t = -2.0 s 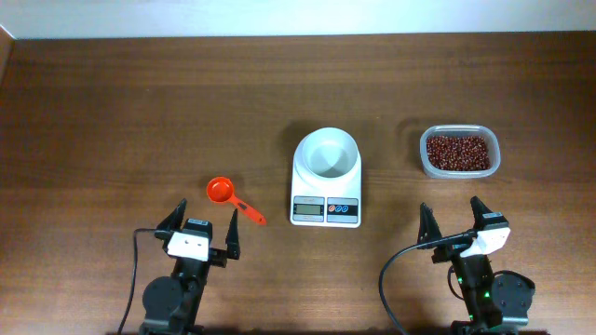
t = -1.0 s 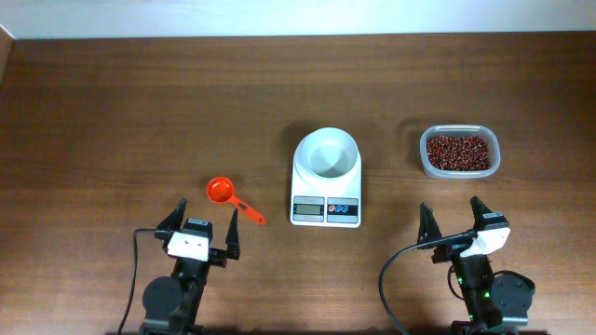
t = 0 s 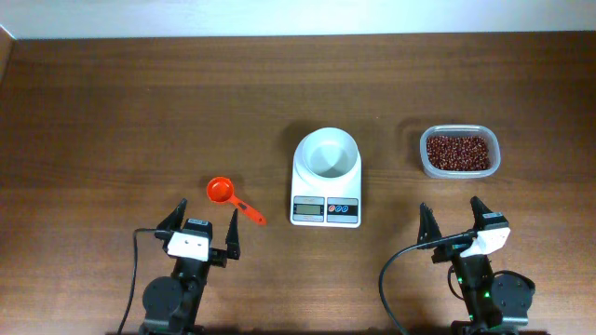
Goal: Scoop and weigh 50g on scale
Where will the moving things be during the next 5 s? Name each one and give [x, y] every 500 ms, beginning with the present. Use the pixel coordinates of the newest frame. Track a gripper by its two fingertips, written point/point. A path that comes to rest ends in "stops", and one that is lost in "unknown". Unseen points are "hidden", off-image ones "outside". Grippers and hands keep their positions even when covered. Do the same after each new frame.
orange measuring scoop: [232, 198] [232, 198] [232, 198] [232, 198] [232, 198] [232, 198] [232, 198] [231, 202] [229, 210] [237, 193] [243, 203]
robot's left gripper: [186, 200]/[235, 210] [187, 200]/[236, 210] [179, 207]/[230, 217] [188, 156]/[241, 172] [193, 159]/[245, 174] [176, 181]/[223, 164] [199, 194]/[221, 181] [208, 203]/[220, 195] [214, 199]/[214, 199] [220, 197]/[220, 197] [222, 212]/[222, 212]
robot's right gripper: [425, 206]/[472, 200] [425, 206]/[472, 200] [425, 206]/[472, 200] [425, 206]/[472, 200] [425, 206]/[472, 200] [425, 206]/[472, 200] [425, 206]/[472, 200] [425, 206]/[472, 200] [425, 206]/[472, 200] [424, 206]/[471, 200] [387, 238]/[396, 227]

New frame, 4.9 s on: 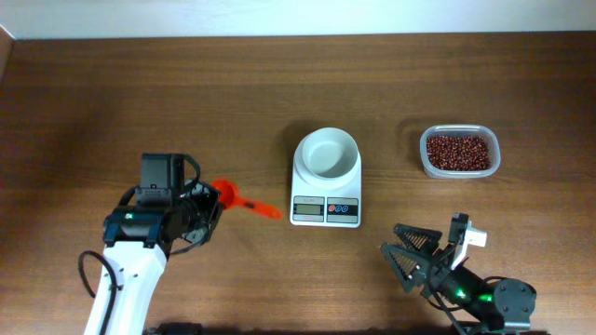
orange measuring scoop: [241, 200] [251, 214] [263, 220] [275, 226] [285, 231] [284, 231] [334, 224] [365, 206] [395, 188] [407, 181] [407, 181]
robot's left gripper: [222, 207]/[222, 207] [232, 224]/[232, 224] [257, 241]/[257, 241] [261, 243]/[261, 243] [261, 234]/[261, 234] [261, 233]/[261, 233] [231, 234]/[249, 208] [315, 212]/[315, 212] [331, 208]/[331, 208] stops
robot's right gripper: [385, 246]/[397, 228] [308, 214]/[325, 215] [285, 233]/[295, 232] [289, 233]/[291, 233] [290, 233]/[290, 233] [289, 237]/[289, 237] [339, 232]/[339, 232] [390, 214]/[391, 214] [411, 198]/[411, 198] stops

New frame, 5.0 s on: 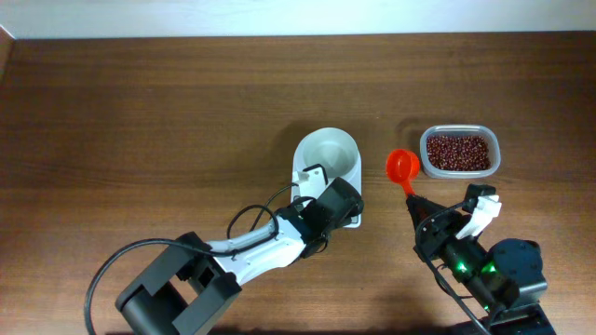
orange measuring scoop: [407, 181] [413, 167] [415, 165] [426, 178] [436, 188] [447, 176] [489, 131] [484, 146] [473, 158] [476, 162] [480, 162]
robot's left gripper: [332, 204]/[332, 204] [288, 219]/[318, 218] [212, 188]/[258, 210] [230, 183]/[261, 220] [229, 176]/[261, 214] [235, 177]/[264, 217] stops
robot's right gripper: [411, 198]/[412, 198] [414, 197]/[414, 197] [421, 174]/[422, 174] [439, 199]/[440, 199] [439, 198]/[439, 198] [439, 198]/[440, 198] [480, 148]/[481, 148] [486, 157]/[486, 157] [467, 161]/[468, 161] [476, 166]/[476, 166] [483, 168]/[483, 168]

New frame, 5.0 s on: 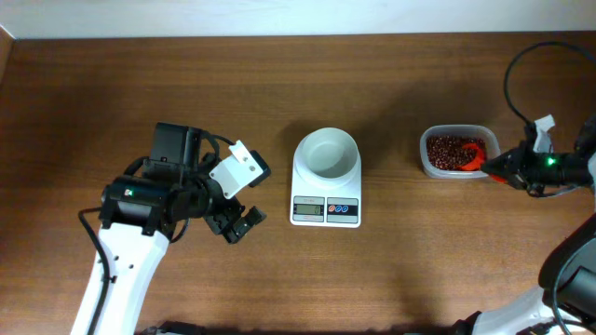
orange measuring scoop: [480, 162] [467, 155] [454, 147] [431, 142] [367, 143] [352, 144] [353, 144] [352, 144] [341, 161] [345, 147] [395, 150]
robot's right gripper: [483, 168]/[483, 168] [481, 166]/[481, 166] [490, 160]/[490, 160] [429, 148]/[429, 148] [367, 151]/[367, 151] [364, 152]/[365, 152] [366, 151]/[366, 151] [364, 152]/[364, 152] [354, 167]/[354, 167] [352, 155]/[352, 155] [356, 149]/[357, 149]

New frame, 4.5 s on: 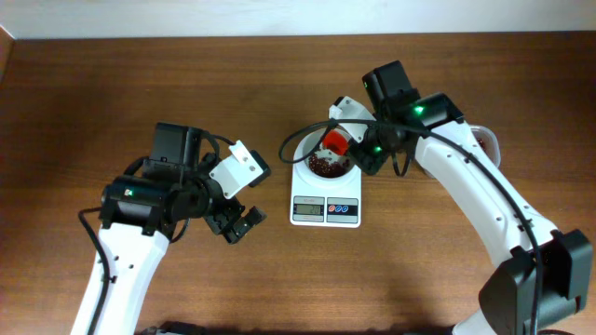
orange measuring scoop: [345, 147] [395, 150] [445, 153] [459, 156] [467, 158] [445, 158] [395, 155] [354, 153] [352, 153] [350, 153] [347, 152]
robot's right gripper: [352, 155]/[352, 155] [356, 149]/[357, 149] [483, 145]/[483, 145] [458, 165]/[458, 165] [468, 167]/[469, 167] [482, 162]/[482, 162] [414, 152]/[414, 153] [363, 158]/[363, 158] [360, 154]/[360, 154] [366, 153]/[366, 153] [358, 161]/[358, 161]

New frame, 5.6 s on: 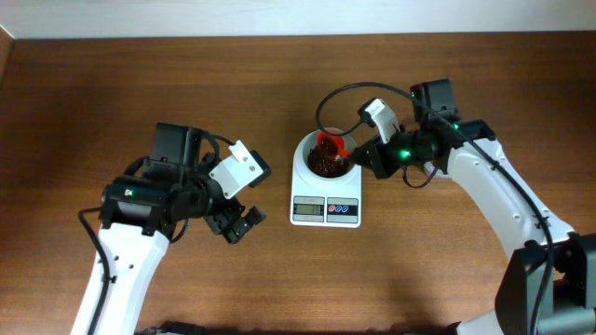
orange measuring scoop: [343, 151] [343, 150] [348, 148] [349, 143] [346, 144] [348, 145] [350, 146] [350, 146] [348, 147] [346, 148] [358, 138]

